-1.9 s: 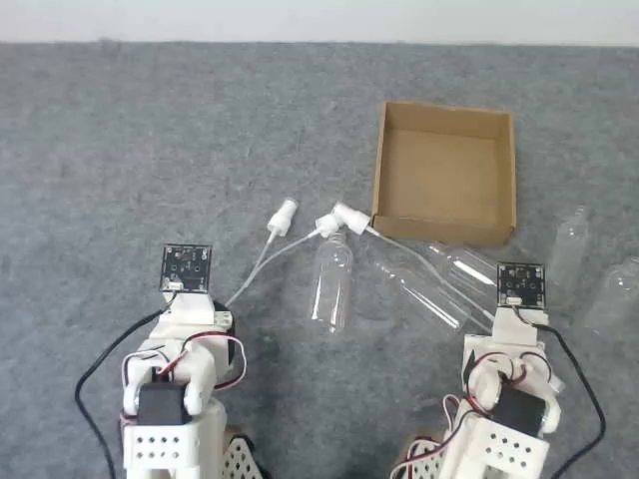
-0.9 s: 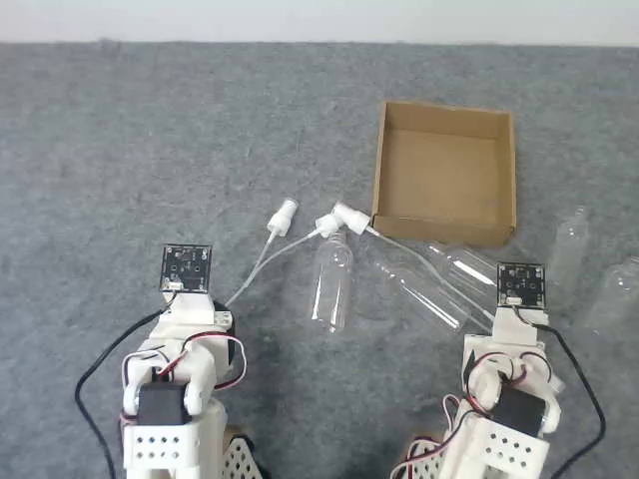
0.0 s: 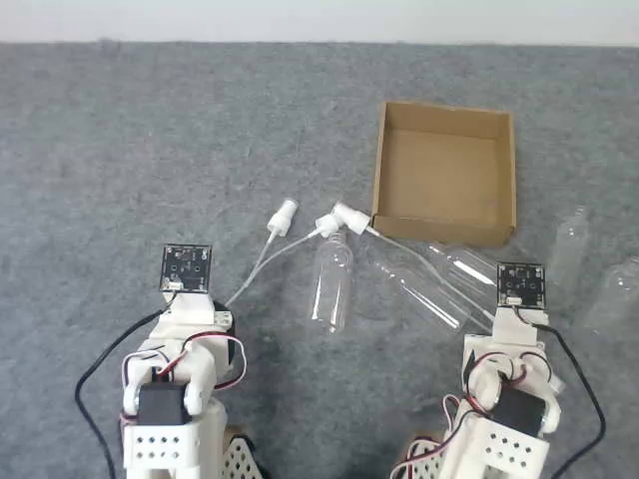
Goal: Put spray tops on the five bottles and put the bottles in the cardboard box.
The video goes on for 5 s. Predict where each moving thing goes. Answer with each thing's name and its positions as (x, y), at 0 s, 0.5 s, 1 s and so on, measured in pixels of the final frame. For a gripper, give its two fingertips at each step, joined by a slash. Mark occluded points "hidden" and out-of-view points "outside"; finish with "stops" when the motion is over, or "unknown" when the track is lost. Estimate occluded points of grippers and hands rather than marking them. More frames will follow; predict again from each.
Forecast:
left gripper: (202, 305)/(216, 305) (202, 305)/(216, 305) (202, 305)/(216, 305) (202, 305)/(216, 305) (202, 305)/(216, 305) (202, 305)/(216, 305) (202, 305)/(216, 305) (198, 306)/(212, 310) (186, 287)/(210, 299) (232, 214)/(266, 229) (253, 205)/(288, 219)
right gripper: (495, 337)/(509, 339) (495, 337)/(509, 339) (494, 324)/(509, 327) (506, 296)/(522, 299) (566, 263)/(594, 273) (605, 267)/(637, 289) (605, 280)/(637, 307) (604, 290)/(637, 316) (603, 303)/(637, 327) stops

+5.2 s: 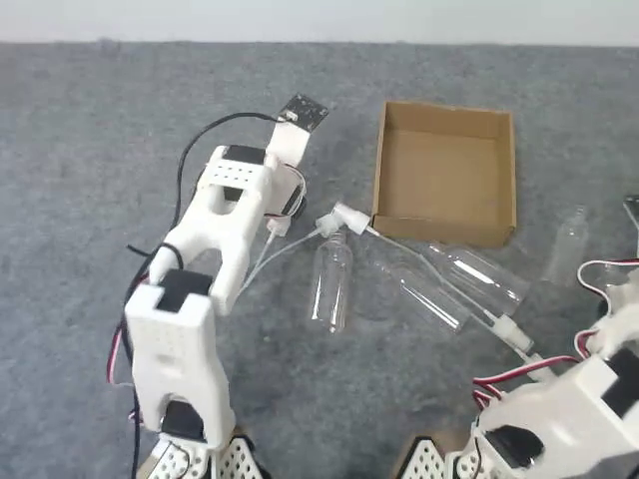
white spray top: (272, 236) (262, 232) (210, 232) hidden hidden hidden hidden (180, 200) (173, 171) (185, 150) (215, 148)
clear plastic bottle: (614, 296) (614, 296) (614, 296) hidden hidden hidden hidden hidden (321, 266) (311, 271) (295, 279)
left gripper: (262, 202)/(297, 215) (267, 208)/(284, 217) (222, 206)/(240, 212) (216, 291)/(234, 298) (226, 309)/(243, 317) (225, 309)/(242, 317) (225, 309)/(242, 317) (191, 216)/(211, 217) (149, 120)/(176, 114) (148, 87)/(177, 81) (175, 84)/(203, 77)
right gripper: (603, 303)/(637, 327) (603, 303)/(637, 327) (603, 303)/(637, 327) (595, 303)/(633, 325) (600, 274)/(635, 293) (598, 273)/(633, 292) (595, 272)/(630, 291) (497, 230)/(534, 229) (351, 253)/(386, 232) (281, 275)/(315, 242) (261, 281)/(295, 239)

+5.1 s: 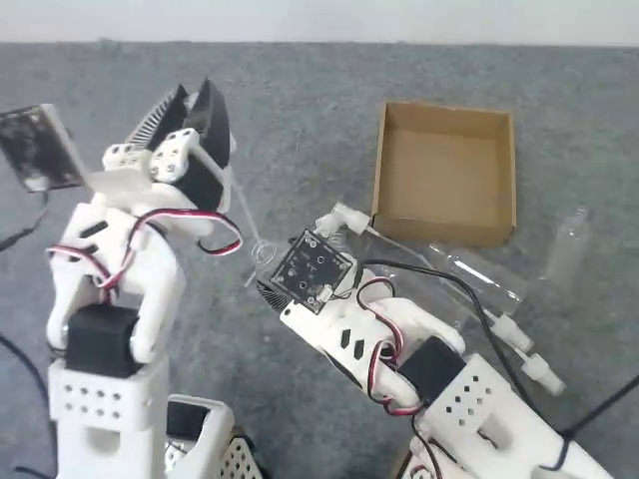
white spray top: (221, 148) (248, 206) (269, 228) (278, 237) (283, 224) (295, 217) (333, 164) (317, 155) (285, 159) (310, 181) (347, 159)
clear plastic bottle: (292, 280) (300, 266) (300, 266) (304, 264) (313, 259) (321, 253) (350, 208) (334, 202) (305, 207) (324, 222) (354, 197)
left gripper: (181, 84)/(208, 77) (223, 143)/(248, 139) (242, 166)/(269, 166) (223, 165)/(262, 166) (206, 160)/(244, 156) (211, 176)/(250, 177) (221, 202)/(259, 203) (249, 218)/(294, 235) (280, 231)/(335, 267) (285, 231)/(340, 269) (280, 229)/(337, 263)
right gripper: (257, 282)/(291, 238) (262, 268)/(299, 228) (263, 268)/(300, 228) (267, 263)/(305, 227) (275, 256)/(313, 223) (286, 249)/(325, 219) (318, 197)/(359, 175) (304, 193)/(346, 172) (277, 203)/(319, 181) (290, 215)/(334, 195) (325, 188)/(367, 175)

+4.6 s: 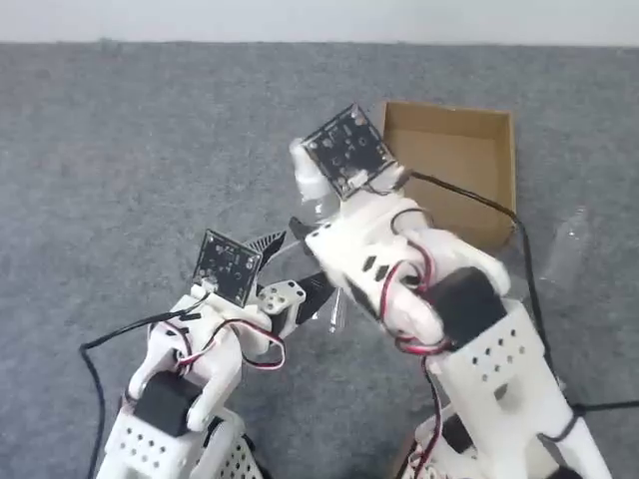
white spray top: (315, 186) (355, 152) (395, 119) (426, 90) (423, 89) (425, 90) stops
clear plastic bottle: (327, 225) (361, 190) (394, 155) (419, 126) (416, 124) (418, 126) stops
left gripper: (286, 231)/(340, 269) (278, 228)/(336, 262) (271, 226)/(331, 254) (265, 225)/(327, 247) stops
right gripper: (293, 218)/(337, 198) (333, 181)/(374, 169) (373, 145)/(410, 141) (404, 112)/(438, 115) (400, 104)/(435, 109) (400, 113)/(439, 116) (399, 123)/(442, 123) (415, 115)/(461, 115) (435, 103)/(484, 104) (552, 185)/(602, 202) (551, 231)/(596, 251)

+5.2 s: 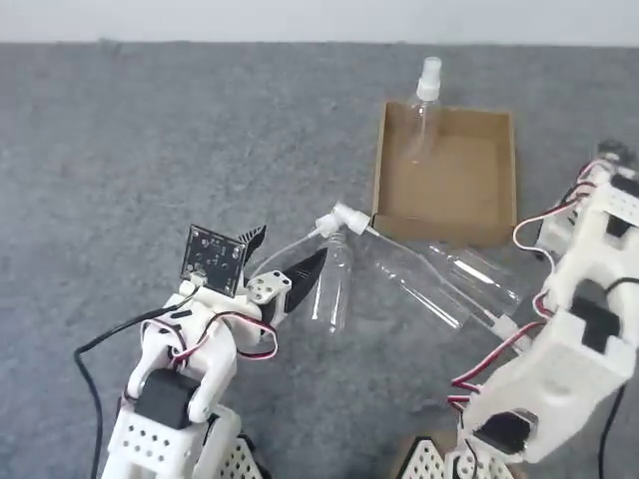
white spray top: (310, 236) (310, 236) (310, 236) (310, 235) (303, 223) (304, 207) (305, 204) (302, 207) (267, 193) (245, 232) (238, 271)
left gripper: (266, 225)/(327, 247) (269, 212)/(329, 236) (289, 206)/(333, 230) (304, 205)/(340, 228) (308, 206)/(327, 219) (253, 211)/(274, 221) (304, 189)/(329, 207) (321, 190)/(339, 208) (282, 176)/(296, 189) (260, 208)/(276, 222) (253, 243)/(270, 255)
right gripper: (550, 249)/(594, 271) (565, 279)/(608, 302) (580, 298)/(618, 318) stops

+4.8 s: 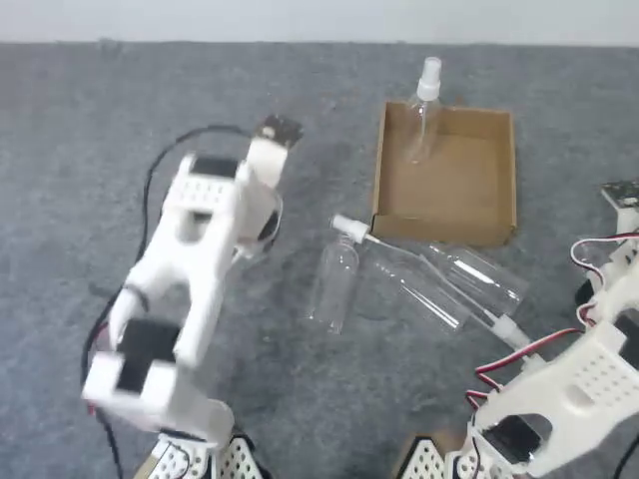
white spray top: (235, 259) (244, 288) (244, 288) (244, 288) hidden hidden hidden hidden hidden hidden hidden
left gripper: (249, 236)/(266, 249) (260, 254)/(277, 265) (260, 258)/(277, 270) (259, 263)/(276, 276) (259, 271)/(276, 283) (259, 280)/(276, 291) stops
right gripper: (580, 298)/(618, 318) (580, 298)/(618, 318) (580, 298)/(618, 318) (580, 295)/(618, 315) (578, 286)/(617, 307) (577, 277)/(615, 299) (576, 274)/(614, 296) (576, 276)/(612, 298) (575, 278)/(611, 299) (589, 272)/(624, 295) (588, 278)/(626, 301)

